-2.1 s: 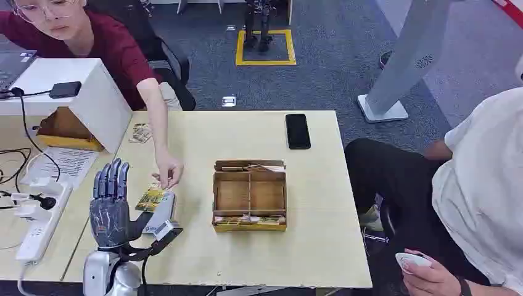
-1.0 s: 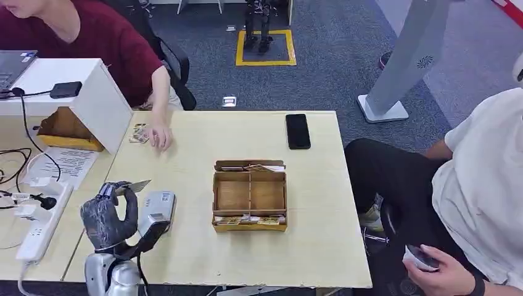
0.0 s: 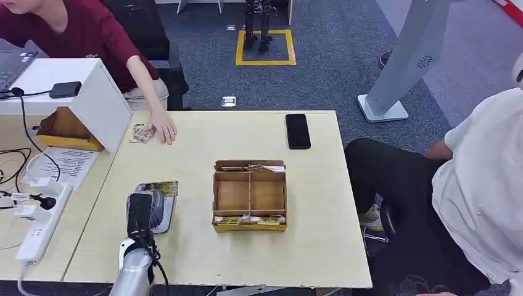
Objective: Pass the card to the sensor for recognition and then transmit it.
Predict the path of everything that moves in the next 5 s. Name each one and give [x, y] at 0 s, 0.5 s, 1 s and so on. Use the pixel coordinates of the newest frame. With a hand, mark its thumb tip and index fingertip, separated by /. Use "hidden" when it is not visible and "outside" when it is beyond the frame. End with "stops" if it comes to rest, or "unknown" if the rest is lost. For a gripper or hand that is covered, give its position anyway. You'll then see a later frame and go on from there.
yellow picture card: [159, 189] [142, 191] [133, 193] [132, 197] [131, 201] [133, 206] [137, 209] [142, 210] [144, 209] [145, 206] [149, 206]
white VR controller: hidden hidden hidden hidden hidden hidden [418, 289] [416, 289] [414, 289] [413, 289] [441, 293]
five-fingered robot hand: [158, 191]/[150, 187] [141, 193]/[133, 189] [132, 195]/[125, 191] [130, 198]/[121, 195] [128, 202]/[119, 199] [130, 207]/[121, 203] [134, 210]/[125, 205] [139, 210]/[129, 206] [141, 209]/[132, 203] [140, 206]/[132, 200] [146, 206]/[136, 201]
human hand on the left: [148, 130]/[163, 142] [147, 131]/[163, 143] [147, 131]/[163, 143] [147, 131]/[162, 143] [147, 131]/[162, 144] [155, 137]/[168, 149] [162, 145]/[173, 154] [164, 149]/[173, 155] stops
human hand on the right: [421, 294]/[413, 295] outside outside outside outside outside [431, 289]/[417, 295] [427, 289]/[414, 295] [422, 289]/[411, 295] [419, 288]/[409, 295] [440, 287]/[429, 293]

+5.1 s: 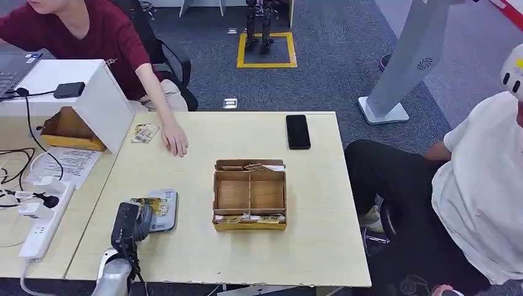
yellow picture card: [150, 206] [141, 198] [116, 181] [109, 159] [116, 138] [115, 129] [142, 129] [162, 133] [161, 137] [161, 137] [156, 135]
white VR controller: [448, 294] [438, 290] [410, 268] [384, 252] [375, 255] [402, 252] [467, 235] [486, 224] [461, 218] [438, 212] [426, 211]
five-fingered robot hand: [147, 206]/[137, 202] [136, 200]/[128, 196] [112, 184]/[103, 181] [107, 163]/[101, 158] [113, 140]/[113, 134] [108, 135]/[92, 122] [129, 142]/[77, 114] [186, 188]/[156, 141] [205, 220]/[185, 174] [223, 246]/[223, 207] [233, 249]/[243, 213]
human hand on the left: [166, 148]/[174, 155] [165, 147]/[173, 155] [164, 147]/[173, 155] [156, 139]/[165, 152] [131, 129]/[136, 144] [117, 130]/[118, 135] [133, 128]/[143, 129] [166, 127]/[171, 128] [162, 128]/[168, 130] [161, 128]/[167, 131] [157, 128]/[163, 132]
human hand on the right: [445, 287]/[434, 293] [448, 289]/[422, 288] [420, 264]/[396, 264] [393, 245]/[372, 248] [384, 245]/[362, 251] [408, 240]/[384, 245] [477, 228]/[445, 223] [498, 222]/[467, 212] [470, 214]/[444, 209] [445, 207]/[422, 203] [433, 206]/[409, 202]

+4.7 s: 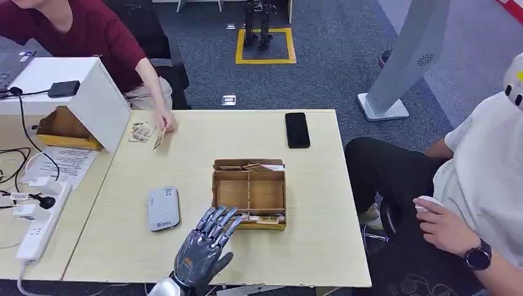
yellow picture card: [161, 137] [152, 134] [143, 130] stops
white VR controller: [431, 209] [422, 212] [414, 214] [412, 216] [417, 216] [423, 214] stops
five-fingered robot hand: [230, 254]/[240, 218] [235, 245]/[244, 209] [240, 236]/[248, 199] [235, 227]/[239, 188] [231, 226]/[235, 186] [230, 227]/[234, 187] [232, 231]/[232, 191] [232, 235]/[231, 193] [232, 235]/[230, 193] [226, 222]/[230, 211] [227, 220]/[227, 211]
human hand on the left: [161, 128]/[167, 131] [155, 128]/[161, 132] [148, 128]/[155, 133] stops
human hand on the right: [437, 204]/[414, 200] [430, 207]/[406, 203] [422, 210]/[398, 206] [421, 212]/[396, 209] [428, 213]/[400, 210] [435, 213]/[406, 208] [437, 212]/[407, 208] [436, 211]/[409, 212] stops

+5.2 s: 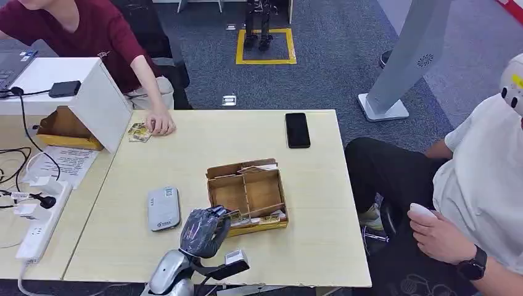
white VR controller: [424, 216] [425, 216] [426, 217] [426, 217] [426, 217] [427, 218] [428, 217] [427, 217] [429, 216] [433, 214] [436, 213]
human hand on the left: [149, 129]/[153, 133] [149, 129]/[153, 133] [149, 129]/[153, 133] [149, 129]/[153, 133] [149, 129]/[153, 133] [149, 129]/[153, 133] [154, 131]/[160, 136] [167, 137]/[179, 143] [190, 174]/[206, 166] [202, 180]/[212, 170] [202, 178]/[211, 170]
human hand on the right: [433, 211]/[409, 213] [435, 211]/[409, 213] [437, 212]/[411, 214] [437, 213]/[411, 214] [437, 213]/[411, 215] [439, 213]/[412, 215] [439, 213]/[412, 215] [439, 213]/[412, 214] [441, 214]/[413, 213] [446, 211]/[418, 210] [448, 210]/[420, 209]

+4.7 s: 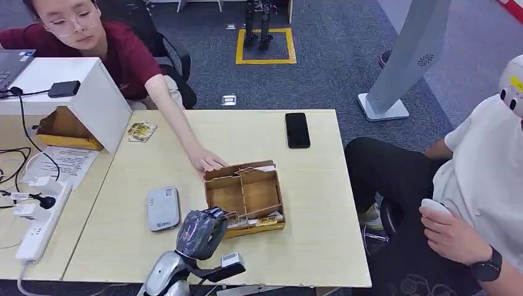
yellow picture card: [225, 218] [224, 218] [224, 218] [223, 218] [222, 217] [221, 216] [220, 214] [218, 213] [209, 200] [198, 184] [183, 162]
white VR controller: [436, 213] [436, 213] [437, 212] [438, 212] [439, 212] [439, 212] [449, 210] [459, 209] [463, 209] [466, 211] [448, 212]
five-fingered robot hand: [225, 221]/[224, 213] [224, 221]/[223, 213] [224, 221]/[223, 213] [223, 221]/[222, 213] [222, 219]/[221, 212] [221, 217]/[219, 209] [218, 214]/[218, 207] [216, 212]/[217, 206] [206, 199]/[207, 192] [194, 184]/[195, 177] [177, 162]/[177, 154]
human hand on the left: [203, 177]/[212, 170] [202, 178]/[211, 170] [202, 179]/[211, 171] [203, 180]/[212, 171] [205, 183]/[214, 171] [210, 186]/[219, 169] [200, 175]/[212, 166] [191, 163]/[206, 163] [187, 156]/[201, 159] [184, 149]/[197, 155] [184, 147]/[192, 153]
human hand on the right: [448, 210]/[420, 209] [448, 209]/[419, 209] [450, 210]/[421, 209] [451, 210]/[423, 209] [452, 210]/[423, 209] [452, 210]/[422, 209] [463, 209]/[432, 207] [474, 209]/[441, 206] [479, 210]/[445, 206] [482, 212]/[447, 207] [466, 209]/[428, 210]

